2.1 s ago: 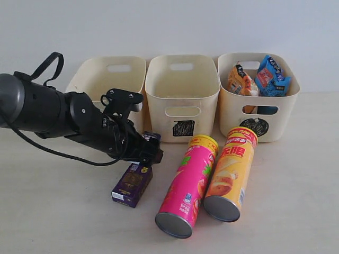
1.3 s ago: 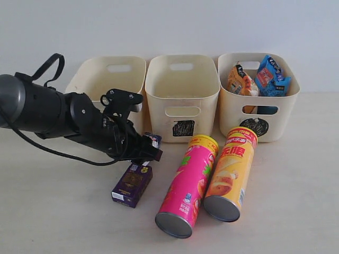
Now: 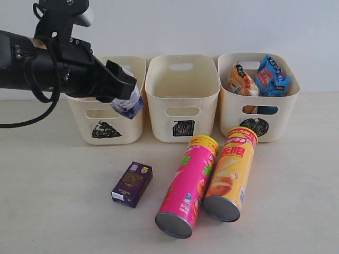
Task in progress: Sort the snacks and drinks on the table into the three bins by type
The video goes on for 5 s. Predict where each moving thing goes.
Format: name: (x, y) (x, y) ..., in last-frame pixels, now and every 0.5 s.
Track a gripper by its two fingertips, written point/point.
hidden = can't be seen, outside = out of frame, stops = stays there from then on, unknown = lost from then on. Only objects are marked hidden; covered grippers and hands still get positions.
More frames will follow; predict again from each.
blue and white drink carton: (126, 95) (141, 70) (158, 65) (173, 77) (172, 88) (171, 100) (169, 111) stops
robot's left gripper: (110, 75)/(134, 84) (129, 47)/(152, 54) (151, 43)/(172, 50) (167, 56)/(187, 63) (161, 48)/(192, 57) (158, 32)/(187, 44) (146, 71)/(147, 72) (118, 146)/(119, 147) (105, 167)/(134, 193) (113, 173)/(145, 193) (118, 181)/(147, 200)

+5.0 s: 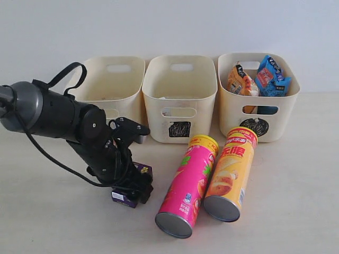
purple drink carton: (132, 184) (130, 183) (121, 153) (130, 98) (150, 79) (174, 68) (183, 97) (182, 117) stops
robot's left gripper: (118, 181)/(147, 200) (127, 182)/(142, 192) (119, 154)/(136, 164) (122, 100)/(141, 109) (148, 71)/(166, 78) (170, 64)/(187, 71) (182, 76)/(198, 83) (175, 76)/(201, 86) (167, 74)/(169, 75) (158, 122)/(160, 123) (177, 153)/(178, 154)

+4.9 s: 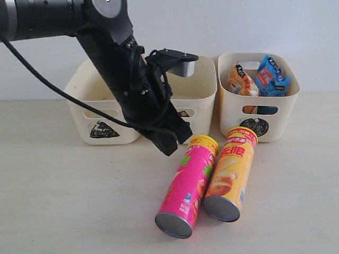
pink chip can: (188, 186) (188, 186) (188, 186) (187, 184) (178, 181) (168, 178) (161, 170) (151, 147) (116, 84) (96, 38) (101, 60)
robot's left gripper: (173, 152)/(174, 153) (178, 153)/(186, 159) (167, 149)/(201, 165) (168, 160)/(201, 176) (169, 163)/(201, 179) (165, 170)/(194, 188) (159, 172)/(182, 189) (150, 146)/(174, 164) (114, 71)/(144, 84) (88, 33)/(118, 37) (95, 53)/(120, 56)

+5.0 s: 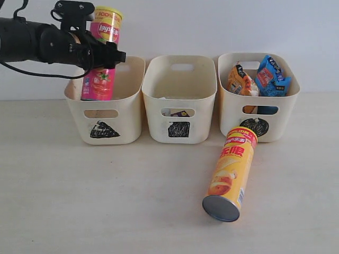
pink chip can: (102, 61) (115, 89) (113, 106) stops
yellow chip can: (230, 174) (230, 174) (230, 174) (230, 174) (230, 174) (230, 174) (230, 174) (230, 174) (229, 174) (226, 173) (221, 171)
robot's left gripper: (95, 55)/(121, 58) (93, 58)/(121, 61) (88, 46)/(94, 47) (57, 65)/(59, 65) (72, 103)/(74, 104) (136, 143)/(137, 145) (215, 154)/(217, 156) (217, 146)/(250, 168) (214, 154)/(258, 175) (214, 153)/(256, 173) (218, 161)/(246, 176)

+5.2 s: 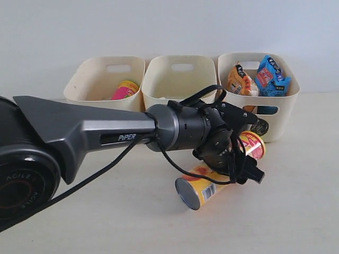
yellow chip can: (220, 170) (212, 159) (198, 141) (133, 82) (104, 53) (98, 55) (100, 70) (101, 86) (101, 98) stops
robot's left gripper: (217, 161)/(244, 177) (211, 148)/(238, 167) (203, 134)/(232, 159) (129, 66)/(162, 81) (93, 38)/(123, 44) (92, 42)/(117, 46) (97, 52)/(121, 55) (94, 55)/(124, 59) (82, 54)/(84, 54) (26, 65)/(28, 66) outside

